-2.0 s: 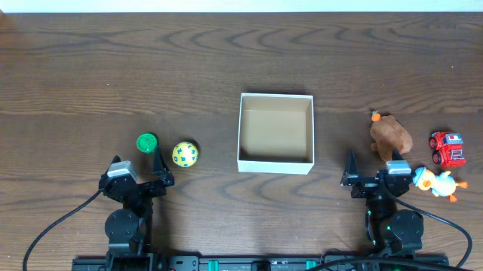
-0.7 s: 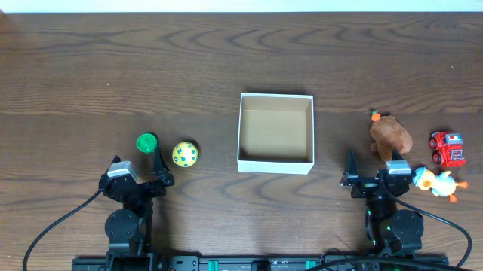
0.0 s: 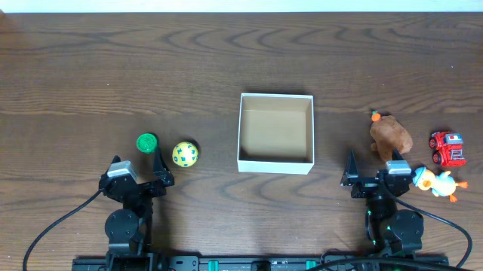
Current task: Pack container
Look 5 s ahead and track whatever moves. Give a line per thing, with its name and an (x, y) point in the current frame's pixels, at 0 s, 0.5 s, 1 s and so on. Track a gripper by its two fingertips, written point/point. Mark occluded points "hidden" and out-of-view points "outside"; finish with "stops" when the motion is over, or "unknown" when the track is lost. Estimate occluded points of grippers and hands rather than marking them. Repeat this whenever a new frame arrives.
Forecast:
red toy truck: (448, 149) (448, 149) hidden hidden (448, 149) (448, 149) (448, 149) (448, 149) (447, 149) (445, 148) (438, 127)
robot's right gripper: (351, 151)/(392, 151) (351, 151)/(391, 151) (347, 153)/(386, 152) (387, 117)/(431, 125) (437, 114)/(481, 129) (442, 124)/(481, 133) (431, 134)/(468, 138) (433, 138)/(466, 142) (439, 139)/(459, 142) (442, 138)/(457, 141) (448, 130)/(463, 134)

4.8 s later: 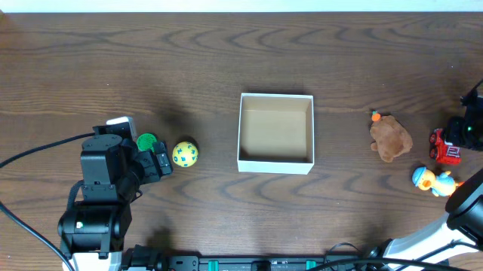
red toy truck: (445, 146) (428, 98) (366, 99) (297, 121) (297, 124) stops
brown capybara plush: (390, 137) (390, 137) (390, 137) (390, 137) (390, 137) hidden (391, 138) (392, 139) (364, 106) (312, 85) (265, 112)
robot's right gripper: (443, 136)/(458, 139) (453, 94)/(470, 98) (342, 78)/(360, 77) (289, 111)/(304, 113) (294, 116)/(307, 118) (284, 105)/(310, 104) (373, 74)/(415, 79) (386, 138)/(404, 140) (386, 102)/(387, 102) (299, 93)/(300, 94) (266, 114)/(266, 114)

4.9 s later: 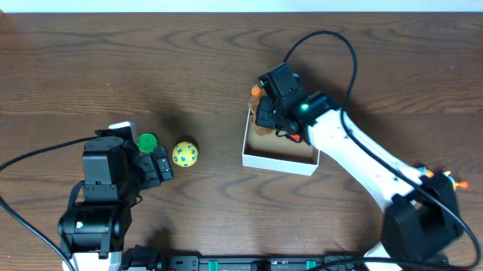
blue and orange toy duck: (438, 183) (438, 183) (438, 183) (438, 183) (438, 183) (433, 168) (426, 146) hidden hidden hidden hidden
robot's right gripper: (267, 115)/(268, 115) (266, 122)/(268, 122) (254, 113)/(283, 117) (405, 99)/(439, 131) (443, 156)/(456, 195) (424, 168)/(433, 190) (418, 164)/(419, 164) (329, 113)/(332, 114) (272, 141)/(277, 142) (255, 132)/(286, 134) (370, 86)/(408, 108)

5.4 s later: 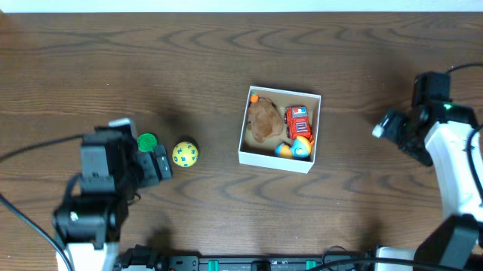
yellow ball with blue marks: (185, 154) (185, 154) (185, 154) (180, 158) (232, 102) hidden (257, 148) stops
robot's left gripper: (123, 160)/(164, 152) (147, 137)/(185, 132) (162, 157)/(197, 154) (173, 162)/(186, 161) (220, 107)/(234, 111) (247, 130)/(266, 141) (208, 116)/(246, 133) (106, 121)/(145, 107) (128, 147)/(160, 133) (132, 153)/(163, 140) (140, 150)/(156, 143)
robot's right gripper: (383, 132)/(417, 153) (374, 138)/(407, 157) stops

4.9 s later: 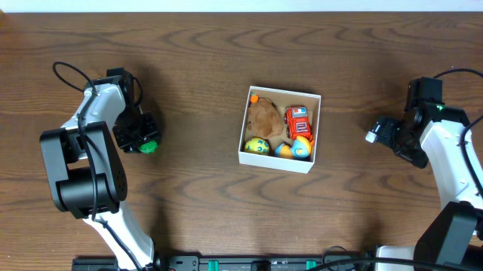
white cardboard box: (280, 129) (280, 129) (280, 129) (280, 129) (280, 129) (280, 129) (271, 129) stops
red toy truck: (297, 123) (297, 123) (297, 123) (297, 123) (297, 123) (297, 123) (288, 119) stops
brown capybara plush: (264, 119) (264, 119) (264, 119) (264, 119) (264, 119) (264, 119) (254, 120) stops
green round plastic toy: (147, 144) (157, 133) (195, 92) hidden (260, 138) (260, 138) (255, 141) stops
robot's left gripper: (140, 150)/(157, 143) (140, 145)/(156, 139) (210, 98)/(229, 103) (249, 126)/(273, 141) (198, 104)/(231, 113) (109, 113)/(144, 100) (105, 114)/(140, 100) (104, 114)/(141, 100) (113, 101)/(155, 98) (127, 137)/(173, 140) (112, 198)/(159, 200)
robot's right gripper: (374, 139)/(408, 157) (374, 139)/(408, 157) (374, 139)/(407, 157) (374, 139)/(408, 157) (360, 130)/(391, 143) (336, 118)/(344, 120) (306, 111)/(315, 113) (341, 104)/(374, 112) (377, 96)/(415, 106) (380, 132)/(426, 140) (383, 190)/(430, 197)

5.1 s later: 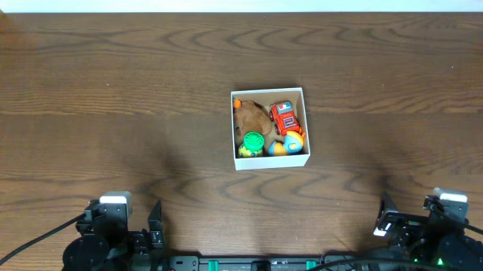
robot's left gripper: (111, 201)/(158, 203) (111, 201)/(158, 203) (111, 201)/(158, 203) (111, 201)/(158, 203) (111, 201)/(158, 203) (111, 201)/(158, 203) (106, 204)/(153, 202) (121, 178)/(162, 174) (123, 157)/(163, 153) stops
robot's right gripper: (384, 193)/(432, 200) (384, 193)/(432, 200) (380, 182)/(426, 187) (352, 153)/(395, 149) (344, 155)/(385, 149) stops

